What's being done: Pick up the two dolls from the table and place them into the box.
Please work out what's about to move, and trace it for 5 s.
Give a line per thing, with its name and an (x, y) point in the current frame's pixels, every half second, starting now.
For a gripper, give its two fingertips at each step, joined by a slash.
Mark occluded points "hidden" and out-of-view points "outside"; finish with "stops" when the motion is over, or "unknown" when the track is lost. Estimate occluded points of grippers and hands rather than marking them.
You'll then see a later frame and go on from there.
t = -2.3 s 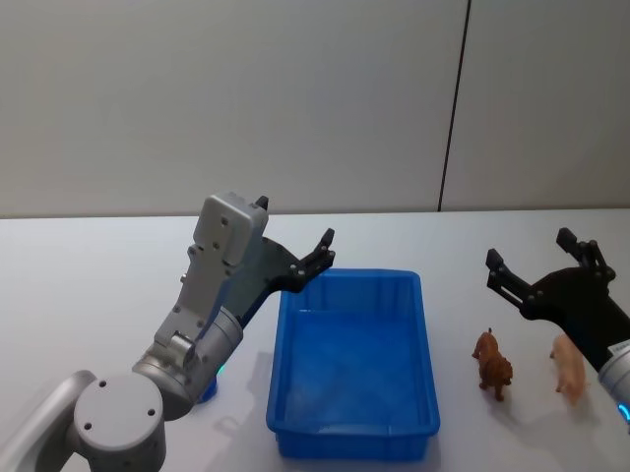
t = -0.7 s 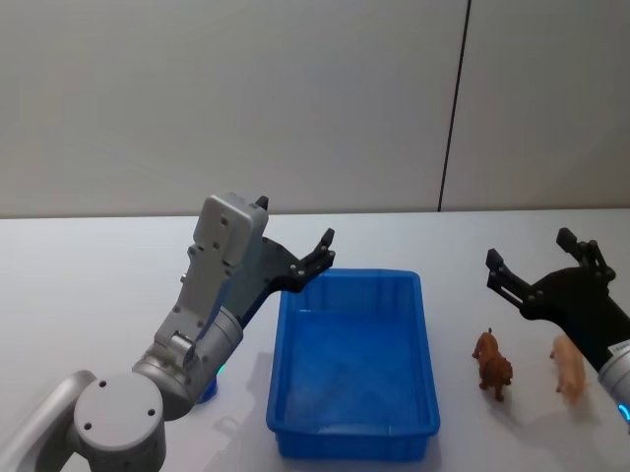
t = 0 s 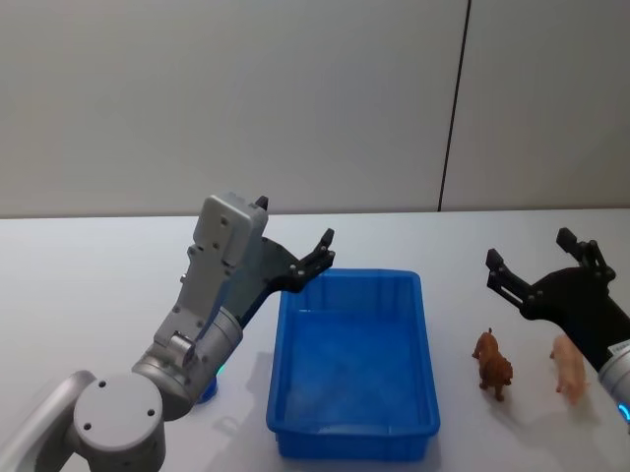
blue toy: (197, 381) (197, 381) (197, 381) (197, 381) (197, 381) (197, 381) (197, 381) (200, 382) (203, 385) (196, 363) (193, 318)
robot's left gripper: (264, 199)/(326, 231) (223, 224)/(287, 253) (182, 281)/(245, 306) (168, 334)/(227, 358) (159, 362)/(215, 384) (167, 368)/(220, 388) (176, 363)/(228, 383) (185, 362)/(224, 378) (194, 365)/(217, 374) (190, 353)/(205, 357) (178, 299)/(189, 302)

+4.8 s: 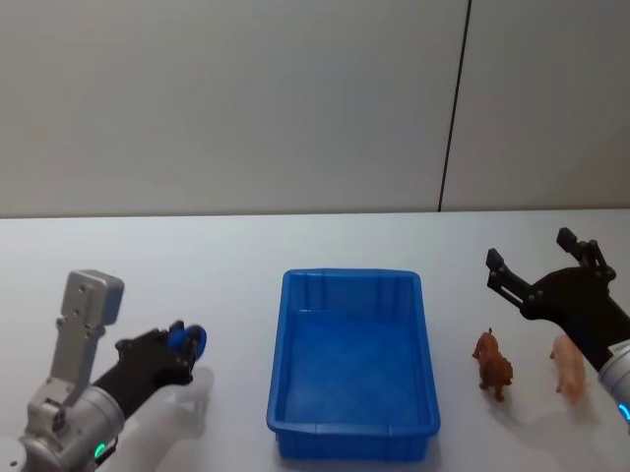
blue toy: (188, 340) (201, 284) (245, 258) (300, 267) (352, 308) (369, 399) (324, 394) stops
robot's left gripper: (181, 325)/(193, 329) (191, 261)/(201, 264) (241, 234)/(250, 238) (304, 240)/(312, 244) (362, 274)/(368, 280) (398, 304)/(415, 326) (395, 295)/(424, 333) (363, 263)/(400, 298) (310, 248)/(355, 277) (244, 262)/(296, 288) (210, 275)/(265, 300)

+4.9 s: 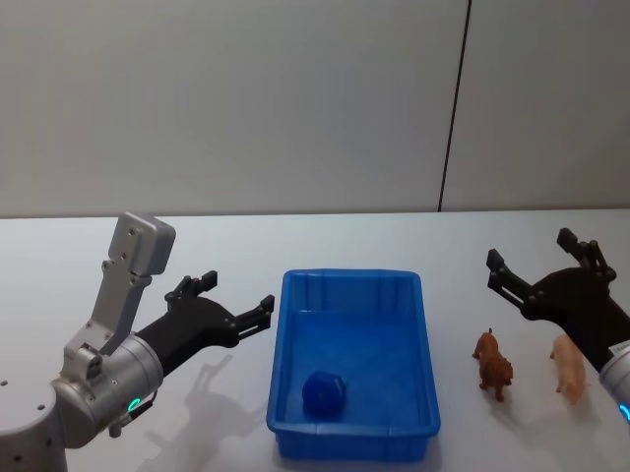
brown toy lion: (492, 365) (492, 365) (492, 365) (492, 365) (492, 365) (492, 365) (492, 365) (492, 365) (492, 365) (491, 357) (490, 348)
robot's left gripper: (214, 273)/(268, 298) (201, 278)/(257, 302) stops
robot's right gripper: (493, 259)/(559, 238) (508, 276)/(574, 255) (514, 330)/(577, 309) (512, 369)/(574, 348) (498, 364)/(558, 343) (484, 361)/(542, 342) (474, 360)/(531, 342) (463, 365)/(519, 347) (455, 369)/(510, 352) (462, 367)/(498, 357) (469, 365)/(492, 359)

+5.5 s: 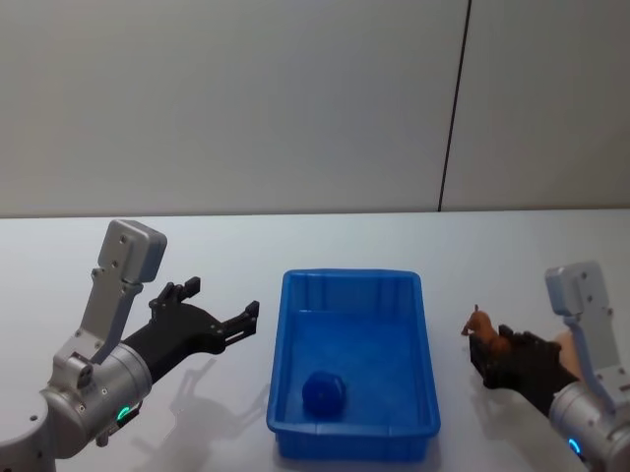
brown toy lion: (488, 338) (460, 285) (431, 232) (404, 250) (386, 309) (370, 341) (362, 340) stops
robot's right gripper: (475, 341)/(498, 334) (465, 287)/(490, 277) (420, 241)/(443, 230) (388, 247)/(410, 238) (380, 283)/(402, 274) (366, 301)/(410, 282) (368, 292)/(420, 269) (412, 267)/(468, 249) (422, 284)/(478, 266) (441, 299)/(499, 284) (462, 297)/(521, 283)

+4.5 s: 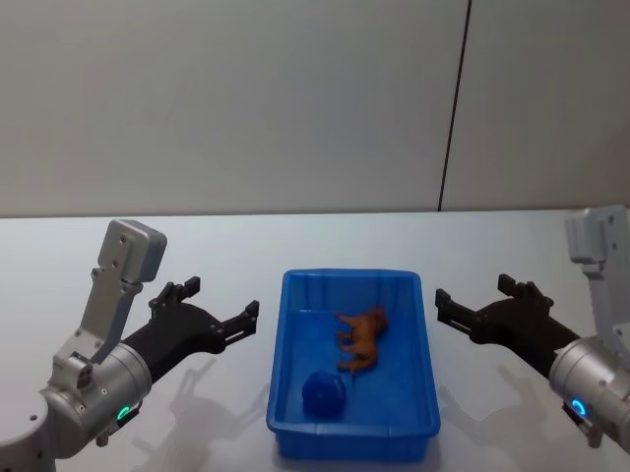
pink toy pig: hidden (569, 368) (569, 368) (569, 368) (569, 368) (569, 368) (569, 368) (569, 368) (563, 365) (540, 347) (501, 309)
robot's right gripper: (441, 299)/(499, 284) (462, 297)/(521, 283) (492, 313)/(554, 302) (525, 333)/(591, 328) (546, 346)/(612, 346) (546, 348)/(612, 349) (537, 355)/(600, 357) (527, 354)/(587, 357) (536, 355)/(570, 356) (533, 344)/(555, 344) (503, 293)/(524, 292)

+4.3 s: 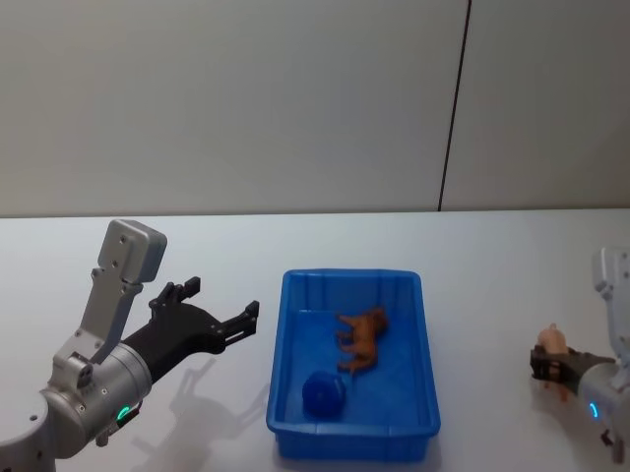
pink toy pig: (556, 362) (517, 324) (477, 286) (438, 248) (382, 268) (333, 287) (325, 294) (348, 343) (367, 385) (375, 406) (375, 406)
robot's right gripper: (539, 353)/(561, 354) (518, 317)/(539, 316) (476, 267)/(497, 264) (417, 244)/(435, 240) (352, 268)/(368, 262) (320, 294)/(337, 288) (313, 301)/(329, 295) (339, 306)/(355, 301) (345, 322)/(378, 311) (341, 316)/(388, 300) (348, 270)/(396, 252)

